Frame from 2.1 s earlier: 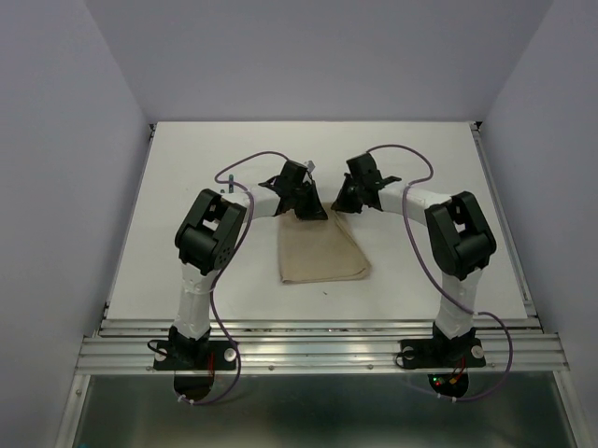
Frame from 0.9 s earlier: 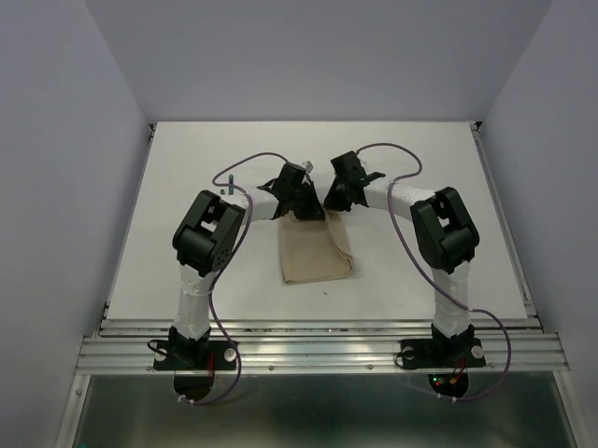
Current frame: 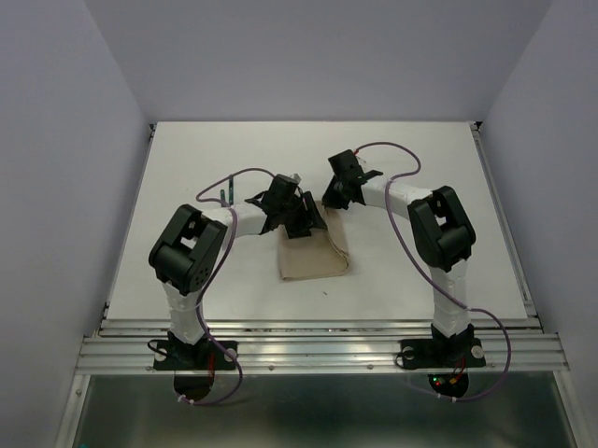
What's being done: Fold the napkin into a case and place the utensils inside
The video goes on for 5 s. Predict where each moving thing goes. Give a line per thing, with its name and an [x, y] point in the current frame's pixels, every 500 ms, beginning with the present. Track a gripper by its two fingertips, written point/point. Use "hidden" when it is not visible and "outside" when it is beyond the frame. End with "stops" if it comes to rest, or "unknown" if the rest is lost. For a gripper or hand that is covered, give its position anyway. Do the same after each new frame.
robot's left gripper: [312, 233]/[326, 226] [324, 233]/[333, 228] [323, 234]/[336, 226] [322, 229]/[334, 221] [330, 239]/[341, 232] [336, 235]/[336, 235] [330, 235]/[330, 235] [326, 237]/[326, 237] [324, 240]/[324, 240] [324, 245]/[324, 245] [325, 246]/[325, 246]
robot's right gripper: [327, 202]/[327, 202] [327, 202]/[327, 202] [327, 202]/[327, 202] [327, 202]/[327, 202] [327, 202]/[327, 202] [327, 202]/[327, 202] [326, 201]/[326, 201] [326, 201]/[326, 201] [325, 201]/[326, 201] [327, 196]/[336, 200] [340, 236]/[345, 238]

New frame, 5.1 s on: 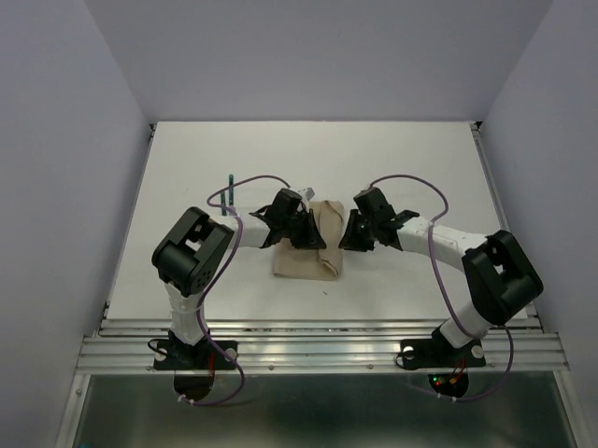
robot's left gripper: [325, 246]/[325, 246] [325, 246]/[325, 246] [324, 247]/[324, 247] [315, 242]/[320, 241] [315, 241]/[316, 241] [316, 259]/[316, 259] stops
robot's right gripper: [338, 246]/[342, 247] [325, 262]/[327, 262] [321, 266]/[323, 267] [319, 264]/[321, 264] [318, 263]/[319, 263] [319, 262]/[320, 262] [331, 268]/[332, 268] [335, 269]/[336, 269] [325, 269]/[326, 269] stops

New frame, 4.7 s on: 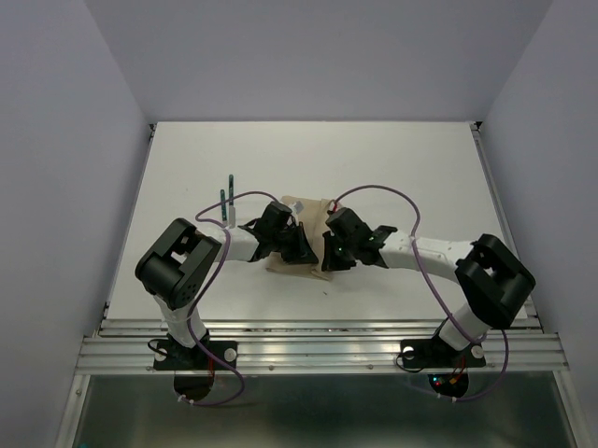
robot's left gripper: [317, 260]/[317, 260] [317, 261]/[317, 261] [316, 261]/[316, 261] [316, 261]/[316, 261] [317, 261]/[317, 261] [317, 261]/[317, 261] [317, 261]/[317, 261] [317, 261]/[317, 261] [317, 261]/[317, 261] [316, 262]/[316, 262] [300, 238]/[310, 236]
robot's right gripper: [323, 268]/[324, 268] [337, 250]/[339, 250] [352, 199]/[354, 199] [352, 204]/[354, 205] [349, 214]/[351, 214] [343, 214]/[345, 214] [342, 213]/[343, 214] [337, 207]/[338, 208] [332, 202]/[333, 203] [325, 206]/[326, 206] [324, 207]/[325, 207]

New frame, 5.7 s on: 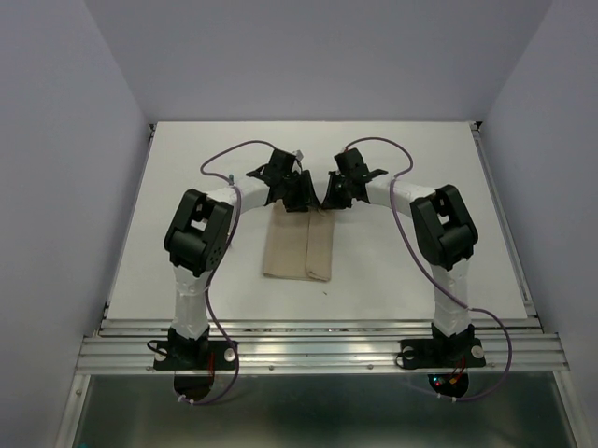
beige cloth napkin: [300, 240] [300, 240] [299, 240] [299, 239] [298, 239] [298, 238] [301, 245] [305, 252] [305, 254] [305, 257] [306, 259]
robot's left gripper: [309, 209]/[320, 206] [312, 208]/[318, 206] [314, 207]/[314, 207] [313, 206]/[313, 206] [312, 206]/[312, 206] [312, 206]/[312, 206] [301, 213]/[301, 213] [296, 214]/[296, 214] [295, 218]/[295, 218] [297, 219]/[297, 219] [289, 211]/[298, 209]
robot's right gripper: [322, 207]/[322, 207] [321, 207]/[321, 207] [324, 204]/[326, 204] [325, 206]/[327, 207] [327, 208]/[327, 208] [325, 208]/[325, 208] [316, 206]/[316, 206] [313, 206]/[313, 206] [312, 203]/[312, 203] [309, 216]/[309, 216] [321, 221]/[321, 221]

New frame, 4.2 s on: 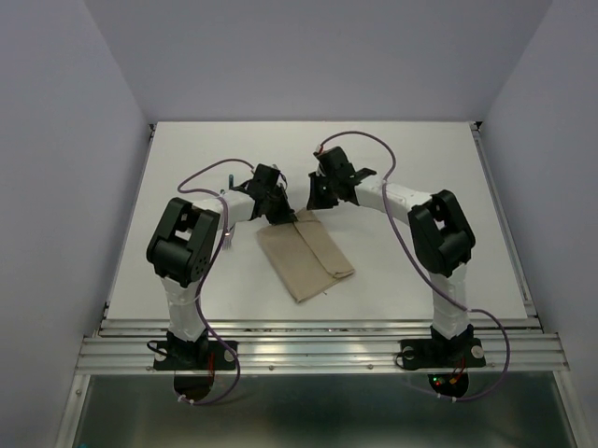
robot's left gripper: [295, 219]/[295, 219] [296, 218]/[297, 218] [285, 206]/[295, 203] [270, 252]/[278, 249] [282, 242]/[282, 242] [283, 228]/[283, 228] [284, 226]/[284, 226] [297, 222]/[297, 222] [317, 220]/[317, 220] [280, 220]/[296, 215] [272, 228]/[285, 224]
robot's right gripper: [307, 208]/[307, 208] [310, 215]/[310, 215] [327, 227]/[327, 227] [330, 228]/[330, 228] [330, 228]/[330, 228] [332, 227]/[332, 227] [329, 224]/[329, 224] stops

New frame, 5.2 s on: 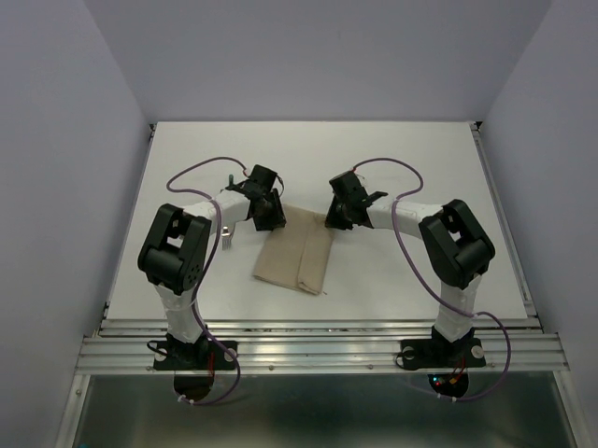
robot's left gripper: [273, 228]/[284, 224] [280, 225]/[280, 225] [282, 220]/[282, 220] [304, 222]/[304, 222] [276, 217]/[296, 213] [249, 252]/[268, 247] [255, 281]/[267, 276] [266, 273]/[267, 273] [254, 248]/[272, 240] [254, 229]/[268, 224] [268, 227]/[272, 226]

